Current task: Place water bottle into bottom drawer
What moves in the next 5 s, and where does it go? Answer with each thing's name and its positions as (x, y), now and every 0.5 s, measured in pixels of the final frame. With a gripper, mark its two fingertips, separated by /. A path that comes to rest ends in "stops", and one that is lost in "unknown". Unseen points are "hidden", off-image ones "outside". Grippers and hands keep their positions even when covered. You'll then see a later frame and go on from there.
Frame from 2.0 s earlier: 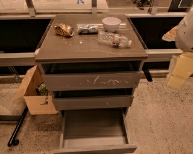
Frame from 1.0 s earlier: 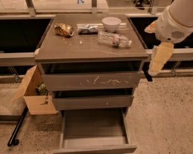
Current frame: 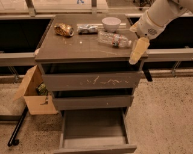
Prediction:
robot gripper with yellow fingers: (132, 63)/(130, 29) (129, 59)/(127, 28) (125, 53)/(126, 23) (121, 52)/(126, 25) (117, 51)/(125, 27) (114, 49)/(123, 30) (114, 46)/(118, 36) (114, 44)/(118, 35) (118, 45)/(121, 34) (120, 47)/(122, 35) (119, 49)/(122, 38)

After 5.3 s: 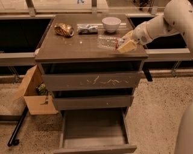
clear plastic water bottle: (116, 43) (118, 54) (120, 70) (121, 82) (119, 89) (116, 104) (115, 111) (114, 114) (112, 118) (111, 121) (109, 125)
robot gripper with yellow fingers: (119, 51)/(121, 39) (122, 61)/(123, 48) (124, 77)/(124, 64) (125, 90)/(125, 76) (123, 96)/(123, 83) (120, 111)/(119, 99) (118, 117)/(118, 105) (118, 119)/(117, 108) (115, 123)/(114, 113) (114, 126)/(113, 116) (112, 130)/(111, 120)

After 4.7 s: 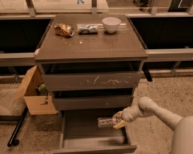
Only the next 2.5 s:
clear plastic water bottle: (111, 122) (108, 127) (105, 131) (105, 133) (109, 137) (111, 139)
robot gripper with yellow fingers: (114, 127)/(113, 117) (112, 132)/(110, 122) (109, 135)/(108, 125) (109, 137)/(107, 125) (110, 140)/(108, 121) (110, 143)/(109, 118)

